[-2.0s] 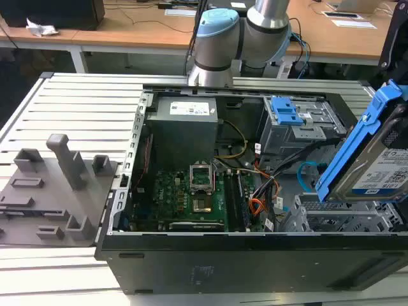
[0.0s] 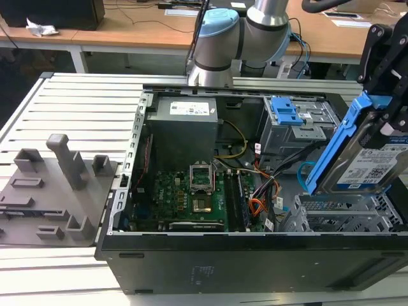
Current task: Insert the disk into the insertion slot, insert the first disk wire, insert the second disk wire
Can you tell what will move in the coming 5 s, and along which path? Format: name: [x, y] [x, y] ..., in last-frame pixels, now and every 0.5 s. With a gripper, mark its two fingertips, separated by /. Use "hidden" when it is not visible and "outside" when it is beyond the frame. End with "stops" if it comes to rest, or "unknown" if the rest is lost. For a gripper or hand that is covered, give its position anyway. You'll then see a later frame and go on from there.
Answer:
hard drive in blue caddy: [361, 146] [358, 154] [354, 161] [351, 168] [348, 174] [345, 179] [339, 190] [331, 203] [324, 216] [321, 221] [321, 221]
gripper: [358, 128]/[369, 144] [354, 137]/[365, 153] [352, 142]/[362, 159] [348, 148]/[358, 164] [344, 154]/[353, 171] [341, 159]/[350, 175] [339, 162]/[348, 178] [339, 161]/[349, 178] [338, 159]/[350, 180] [342, 168]/[344, 172] [343, 169]/[343, 170]

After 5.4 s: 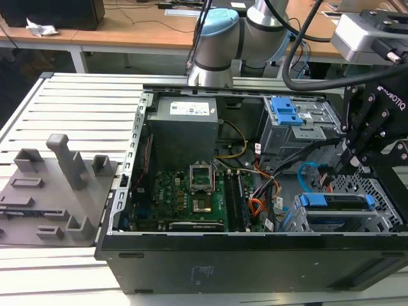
gripper: [343, 170]/[343, 170] [339, 176]/[340, 177] [336, 181]/[337, 182] [341, 185]/[341, 186] [340, 188]/[341, 188] [340, 188]/[341, 188] [340, 187]/[341, 189] [337, 181]/[345, 196] [348, 180]/[357, 195] [355, 178]/[364, 193] [352, 171]/[360, 185]

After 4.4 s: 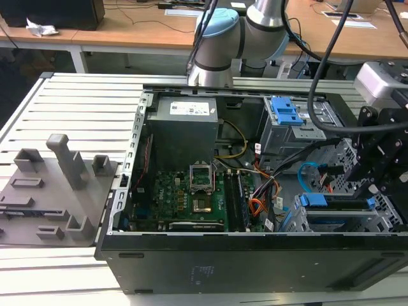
multicoloured power cable with black plug: [330, 178] [330, 178] [330, 178] [330, 178] [330, 178] [329, 178] [329, 178] [329, 178] [331, 178] [333, 180] [336, 184]
gripper: [354, 179]/[363, 194] [353, 174]/[362, 189] [345, 161]/[353, 175] [338, 158]/[345, 171] [332, 162]/[339, 175] [332, 163]/[339, 176] [334, 168]/[336, 171] [336, 168]/[338, 172] [341, 168]/[342, 171] [343, 172]/[345, 175] [346, 179]/[348, 183]

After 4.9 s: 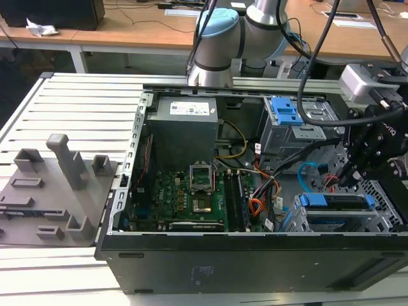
multicoloured power cable with black plug: [336, 183] [339, 187] [340, 189] stops
gripper: [346, 178]/[348, 182] [349, 186]/[351, 190] [350, 188]/[352, 192] [351, 190]/[353, 193] [351, 192]/[354, 196] [351, 193]/[353, 197] [354, 186]/[359, 194] [364, 179]/[364, 179] [362, 178]/[362, 179] [351, 179]/[351, 179] [336, 179]/[336, 179]

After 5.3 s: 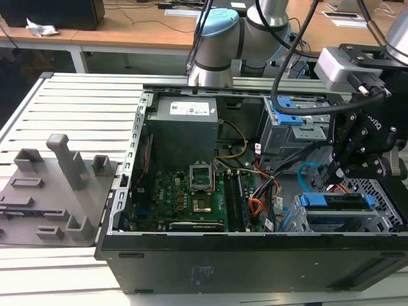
gripper: [330, 179]/[330, 180] [328, 179]/[328, 180] [327, 180]/[327, 181] [326, 183]/[327, 183] [339, 183]/[339, 184] [339, 184]/[339, 184] [339, 184]/[339, 184] [336, 178]/[342, 189] [341, 171]/[347, 183] stops

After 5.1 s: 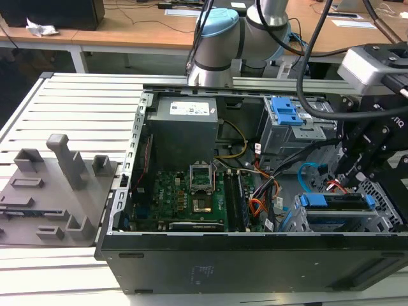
gripper: [341, 172]/[349, 183] [340, 172]/[350, 184] [339, 169]/[348, 180] [334, 161]/[343, 172] [331, 156]/[340, 166] [330, 156]/[340, 166] [317, 158]/[326, 168] [315, 166]/[324, 175] [317, 165]/[326, 175] [318, 167]/[325, 174] [320, 169]/[323, 172]

